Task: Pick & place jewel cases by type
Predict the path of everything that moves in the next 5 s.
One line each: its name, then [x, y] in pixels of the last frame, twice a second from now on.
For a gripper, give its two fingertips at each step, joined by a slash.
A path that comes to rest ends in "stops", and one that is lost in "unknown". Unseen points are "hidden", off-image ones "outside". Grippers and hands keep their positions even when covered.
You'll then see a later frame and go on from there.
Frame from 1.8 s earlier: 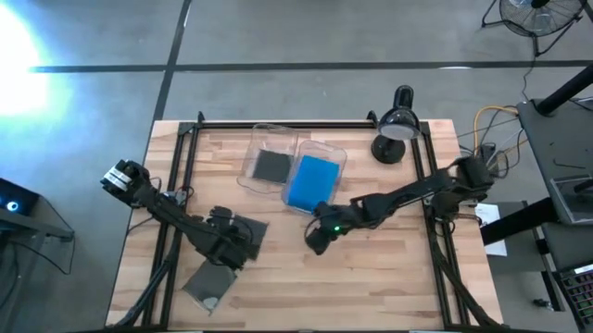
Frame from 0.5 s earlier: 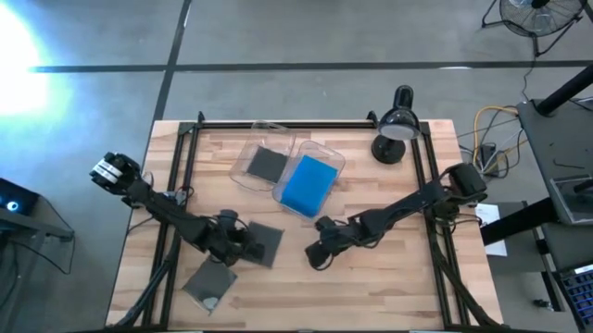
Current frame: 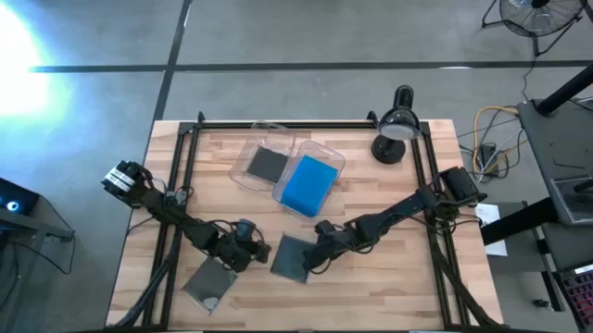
black jewel case: [294, 258] [294, 258] [295, 260] [289, 257] [299, 261] [301, 266] [301, 267] [301, 267] [301, 267] [298, 263] [299, 262]
robot's left gripper: [265, 247]/[271, 249] [269, 260]/[275, 264] [271, 264]/[276, 269] [270, 264]/[275, 270] [270, 264]/[275, 269] [270, 263]/[274, 269] [273, 262]/[278, 267] [277, 252]/[282, 257] [278, 256]/[283, 261] [273, 266]/[277, 272] [273, 269]/[277, 275]
robot's right gripper: [309, 259]/[313, 257] [312, 261]/[318, 260] [302, 260]/[308, 257] [291, 253]/[296, 249] [303, 262]/[308, 257] [315, 259]/[319, 253] [327, 252]/[333, 245] [323, 271]/[331, 267] [318, 274]/[326, 271] [307, 259]/[315, 255] [311, 258]/[318, 253]

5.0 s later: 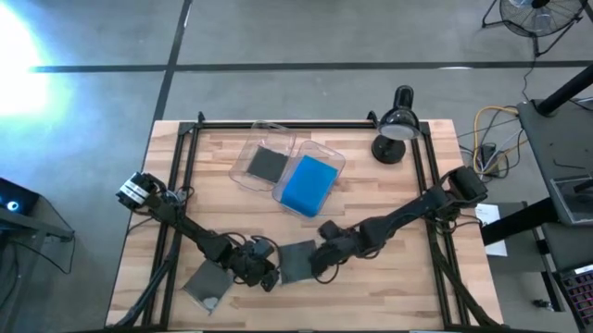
robot's left gripper: [273, 269]/[277, 275] [277, 262]/[282, 267] [284, 270]/[287, 276] [280, 241]/[285, 247] [285, 254]/[289, 260] [286, 270]/[290, 277] [284, 269]/[288, 275] [287, 273]/[290, 280] [286, 274]/[289, 281] [286, 273]/[289, 280] [277, 269]/[280, 277]
robot's right gripper: [311, 258]/[318, 253] [317, 268]/[324, 262] [321, 256]/[329, 250] [328, 274]/[336, 268] [326, 274]/[335, 270] [320, 262]/[329, 259] [319, 263]/[327, 260] [313, 262]/[321, 259] [303, 265]/[309, 260] [319, 262]/[327, 257] [313, 259]/[321, 254]

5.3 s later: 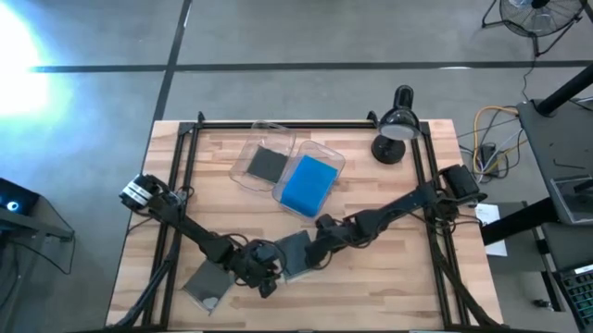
black jewel case: [296, 255] [298, 254] [295, 254] [290, 251] [288, 246] [290, 244] [283, 221] [275, 193] [266, 165] stops
robot's left gripper: [277, 269]/[280, 276] [285, 264]/[288, 271] [282, 267]/[285, 274] [283, 266]/[286, 273] [283, 266]/[286, 273] [278, 275]/[280, 282] [266, 287]/[270, 293] [260, 282]/[265, 289] [245, 270]/[250, 277] [215, 264]/[221, 270] [204, 268]/[210, 274]
robot's right gripper: [310, 251]/[318, 247] [311, 257]/[319, 253] [305, 258]/[311, 254] [296, 258]/[302, 254] [292, 264]/[298, 260] [301, 255]/[301, 255] [282, 204]/[282, 204] [277, 177]/[278, 176] [279, 149]/[284, 141] [280, 181]/[283, 168] [292, 215]/[294, 203]

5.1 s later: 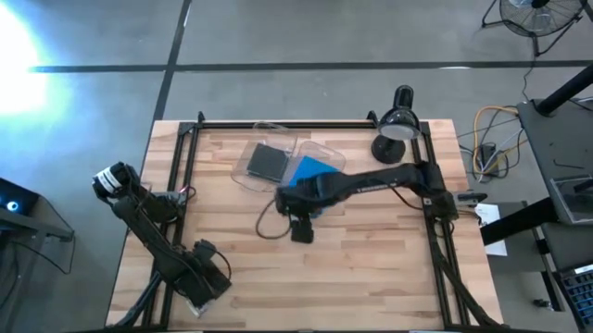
black jewel case: [200, 288] [210, 280] [224, 269] [225, 269] [229, 268] [241, 268] [260, 269] [267, 272] [274, 274] [280, 277] [280, 277]
clear plastic bin with blue cases: [310, 180] [310, 180] [310, 180] [310, 180] [310, 180] [317, 183] [328, 187] [328, 178] [329, 168] [329, 161] [329, 161]
robot's left gripper: [198, 268]/[205, 273] [217, 255]/[224, 259] [263, 243]/[268, 246] [212, 279]/[217, 286] [200, 272]/[206, 277] [226, 259]/[232, 262] [241, 259]/[246, 263] [241, 261]/[247, 265] [253, 274]/[259, 278] stops
robot's right gripper: [294, 223]/[295, 210] [302, 240]/[305, 227] [298, 227]/[302, 215] [302, 228]/[306, 215] [300, 237]/[304, 224] [282, 257]/[289, 249] [287, 246]/[294, 237] [318, 228]/[327, 219] [323, 182]/[333, 173] [325, 174]/[333, 165] [313, 250]/[320, 242]

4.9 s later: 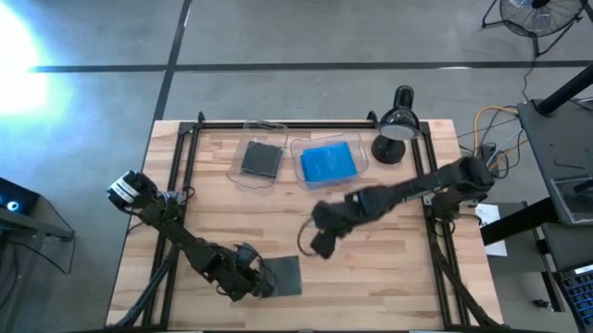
black jewel case: [280, 277] [281, 277] [285, 277] [287, 276] [285, 273] [284, 268] [283, 265] [270, 206] [269, 179] [269, 170] [259, 162]
robot's left gripper: [255, 273]/[261, 277] [253, 290]/[258, 295] [267, 298]/[272, 303] [275, 293]/[280, 298] [272, 293]/[277, 299] [275, 288]/[279, 294] [274, 291]/[278, 298] [248, 256]/[254, 257] [247, 212]/[248, 212] [242, 193]/[243, 193] [249, 214]/[254, 216]
robot's right gripper: [317, 241]/[324, 231] [311, 270]/[319, 264] [308, 276]/[316, 270] [306, 281]/[313, 275] [302, 278]/[308, 271] [296, 280]/[302, 275] [297, 267]/[298, 265] [286, 211]/[286, 211] [291, 180]/[291, 180] [292, 173]/[292, 173] [279, 162]/[279, 162]

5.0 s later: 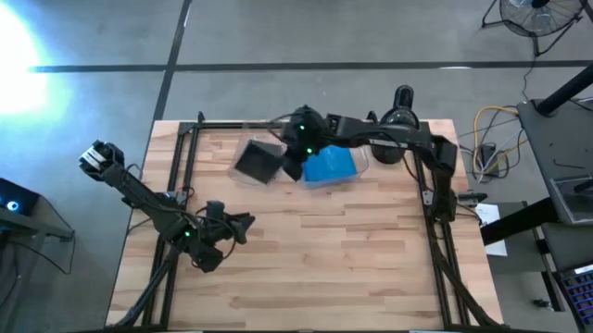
black jewel case: [261, 159] [261, 155] hidden [272, 183] stops
black jewel case: [259, 162] [260, 150] [269, 167] [273, 183] [273, 194] stops
clear plastic bin for black cases: [258, 154] [258, 150] [269, 160] [272, 181] stops
robot's left gripper: [249, 214]/[254, 216] [251, 216]/[255, 218] [251, 216]/[255, 218] [251, 216]/[255, 218] [251, 216]/[255, 219] [259, 209]/[263, 213] [268, 193]/[269, 198] [249, 193]/[250, 198] [244, 197]/[243, 203] [239, 198]/[237, 205] [237, 197]/[236, 203]
robot's right gripper: [279, 162]/[279, 162] [274, 149]/[274, 149] [289, 173]/[289, 173] [287, 179]/[287, 178] [278, 140]/[283, 127] [302, 165]/[305, 151] [364, 158]/[370, 148] [377, 180]/[377, 170] [380, 189]/[378, 178] [377, 194]/[376, 186] [374, 198]/[373, 187]

